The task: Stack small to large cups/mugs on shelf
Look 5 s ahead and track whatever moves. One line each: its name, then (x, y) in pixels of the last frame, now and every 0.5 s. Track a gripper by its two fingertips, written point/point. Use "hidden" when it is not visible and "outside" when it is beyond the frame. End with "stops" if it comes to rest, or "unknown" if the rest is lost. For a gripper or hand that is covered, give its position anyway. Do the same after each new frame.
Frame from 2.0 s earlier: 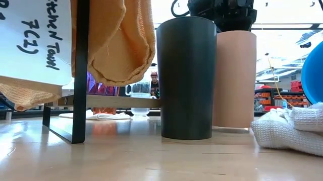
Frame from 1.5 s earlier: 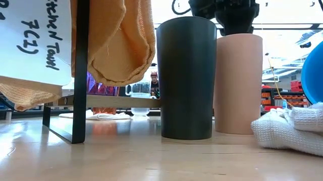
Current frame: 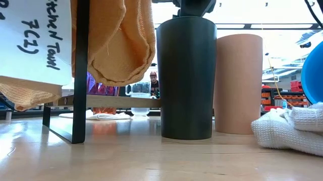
dark gray tumbler: (187, 77) (187, 77) (187, 77) (187, 77) (194, 75) (185, 59) (171, 40) (162, 35) (159, 53) (156, 61) (153, 62)
black robot gripper: (191, 26)/(192, 37) (189, 28)/(191, 39) (188, 30)/(191, 40) (188, 35)/(190, 41) (196, 31)/(197, 35) (187, 12)/(188, 15) outside outside (151, 42)/(153, 43) (149, 42)/(151, 43) (146, 43)/(148, 44)

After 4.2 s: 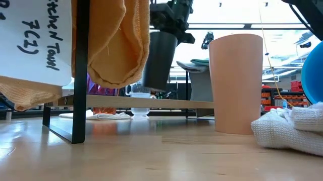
dark gray tumbler: (158, 60) (155, 62) (151, 63) (148, 64) (148, 67) (147, 68) (147, 69) (146, 70) stops
black robot gripper: (151, 42)/(153, 43) (148, 42)/(150, 44) (145, 43)/(147, 44) (142, 44)/(144, 45) (142, 46)/(144, 47) (141, 47)/(143, 48) (140, 47)/(142, 49) (138, 48)/(140, 50) (137, 48)/(140, 50) stops

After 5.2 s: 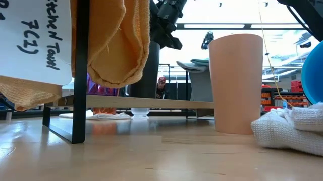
blue mug: (322, 75) (322, 75) (322, 75) (322, 75) (322, 75) (322, 75) (322, 75) (322, 75) (322, 75) (321, 73) (316, 60)
black robot gripper: (134, 48)/(140, 49) (133, 44)/(141, 46) (133, 34)/(142, 36) outside outside outside outside outside outside outside outside

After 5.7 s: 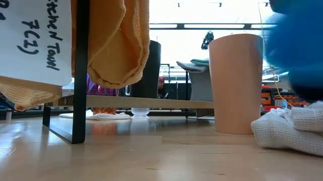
blue mug: (308, 43) (297, 29) (284, 5) hidden hidden hidden hidden hidden hidden hidden (182, 23)
black robot gripper: (312, 28)/(319, 25) (300, 15)/(308, 12) outside outside outside outside outside outside outside outside (175, 0)/(178, 1)

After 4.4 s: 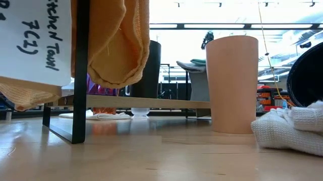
blue mug: hidden hidden (181, 26) (179, 39) (185, 51) (186, 58) (184, 71) (180, 79) (178, 80) stops
black robot gripper: outside outside (174, 1)/(176, 3) (170, 12)/(173, 15) (174, 26)/(177, 29) (175, 35)/(178, 38) (173, 52)/(175, 54) (167, 64)/(169, 65) (163, 65)/(166, 66) stops

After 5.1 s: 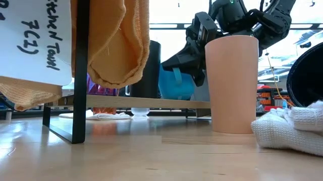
black robot gripper: (162, 66)/(165, 66) (164, 70)/(167, 70) (166, 74)/(167, 71) (168, 74)/(168, 71) (172, 75)/(170, 72) (181, 63)/(176, 61) (189, 37)/(185, 38) (196, 12)/(193, 16) (179, 10)/(177, 22) (163, 8)/(161, 28) (150, 6)/(149, 33)

